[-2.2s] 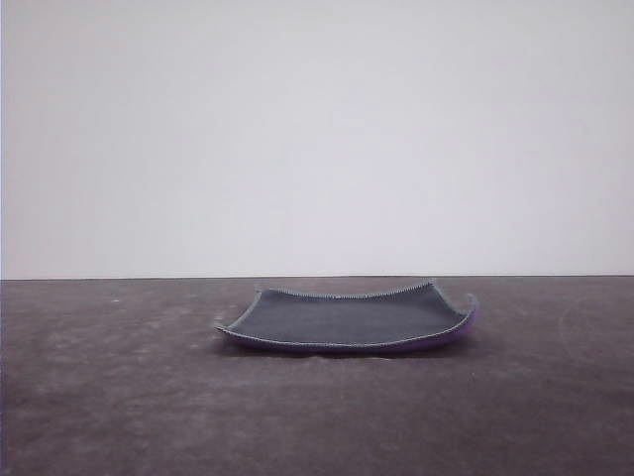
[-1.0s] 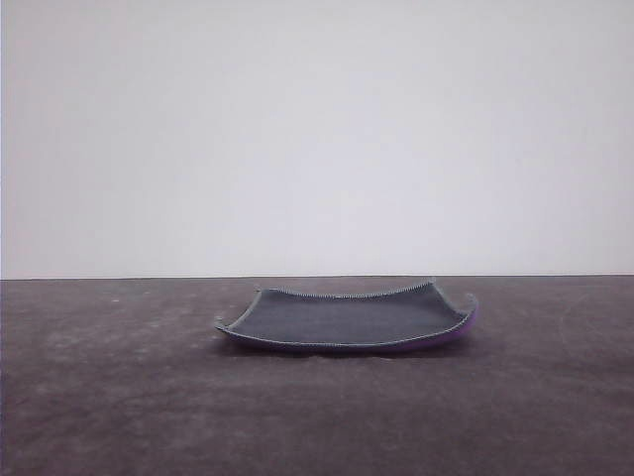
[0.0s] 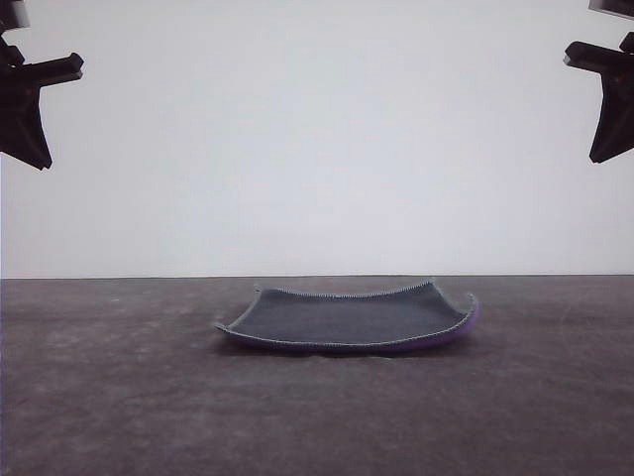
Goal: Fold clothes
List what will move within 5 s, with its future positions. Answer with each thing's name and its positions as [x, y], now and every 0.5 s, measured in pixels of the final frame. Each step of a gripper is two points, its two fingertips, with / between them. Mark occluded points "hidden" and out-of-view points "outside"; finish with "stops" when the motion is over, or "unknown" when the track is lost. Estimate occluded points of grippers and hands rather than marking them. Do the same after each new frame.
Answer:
grey and purple cloth: [348, 319] [348, 319] [348, 319] [348, 319] [348, 319] [348, 319] [348, 319] [350, 319] [352, 319] [357, 309] [358, 305]
robot's left gripper: [44, 162]/[44, 162] [40, 162]/[70, 156] [112, 170]/[136, 155] [195, 255]/[214, 241] [245, 283]/[262, 270] [255, 289]/[272, 275] [259, 294]/[278, 282] [271, 295]/[279, 290] [279, 289]/[279, 289] [271, 277]/[271, 277] [266, 265]/[266, 265]
robot's right gripper: [590, 159]/[591, 159] [559, 151]/[611, 164] [523, 149]/[568, 170] [445, 228]/[482, 252] [416, 261]/[447, 286] [386, 273]/[416, 299] [386, 273]/[416, 299] [396, 283]/[408, 293] [407, 285]/[407, 285] [417, 265]/[417, 266] [428, 256]/[428, 256]

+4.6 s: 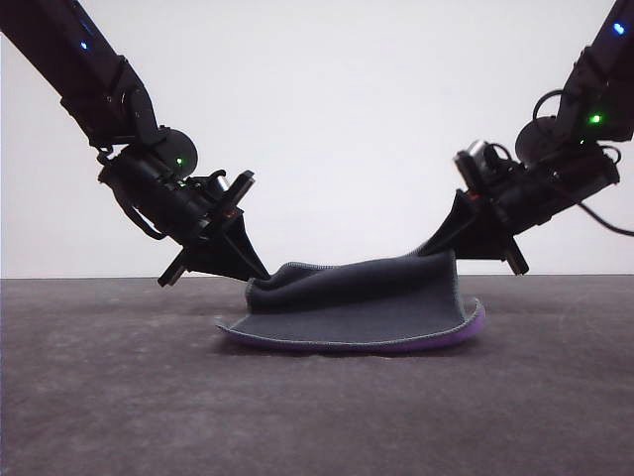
grey and purple cloth: [359, 306] [358, 305] [357, 303] [354, 310] [350, 326] [350, 326] [350, 326] [350, 326] [350, 326] [348, 326] [328, 319]
robot's left gripper: [269, 281]/[269, 281] [265, 261]/[265, 261] [261, 261]/[261, 261] [255, 265]/[267, 245] [247, 272]/[268, 237] [203, 212]/[227, 188] [128, 170]/[161, 162] [100, 198]/[136, 193] [25, 241]/[68, 237] outside/[24, 169] outside/[10, 169]
robot's right gripper: [418, 255]/[418, 256] [430, 257]/[430, 257] [437, 255]/[437, 256] [432, 234]/[443, 262] [435, 227]/[448, 266] [505, 86]/[520, 123] [570, 87]/[604, 111] [510, 263]/[545, 298] [471, 297]/[501, 335] [442, 313]/[442, 313] [352, 273]/[352, 274]

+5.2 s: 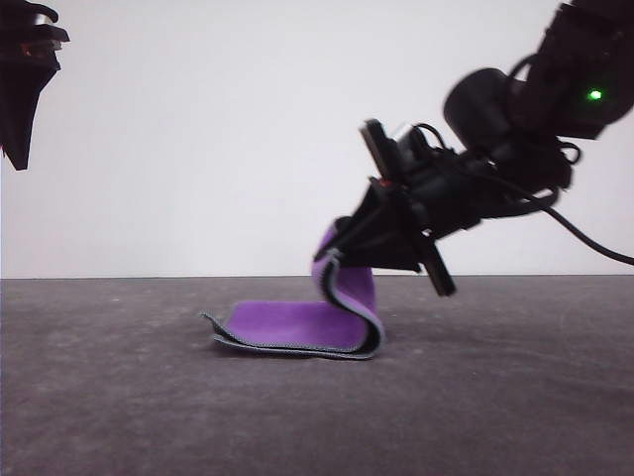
grey and purple cloth: [315, 315] [291, 301] [289, 309] [286, 316] stops
robot's left gripper: outside/[12, 169] outside/[13, 169] outside/[13, 169] outside/[13, 169] outside/[4, 168] outside/[0, 168] outside outside outside outside outside
robot's right gripper: [316, 260]/[316, 261] [253, 248]/[253, 248] [237, 222]/[256, 258] [256, 222]/[273, 261] [500, 213]/[533, 231] [621, 99]/outside [631, 103]/[632, 104] [624, 97]/[625, 97] stops

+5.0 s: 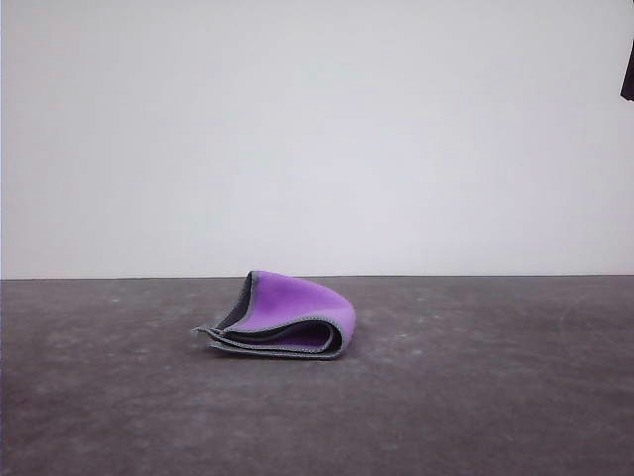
robot's right gripper: [624, 97]/[624, 97] [623, 97]/[625, 97] [614, 85]/[615, 85] outside outside outside stops

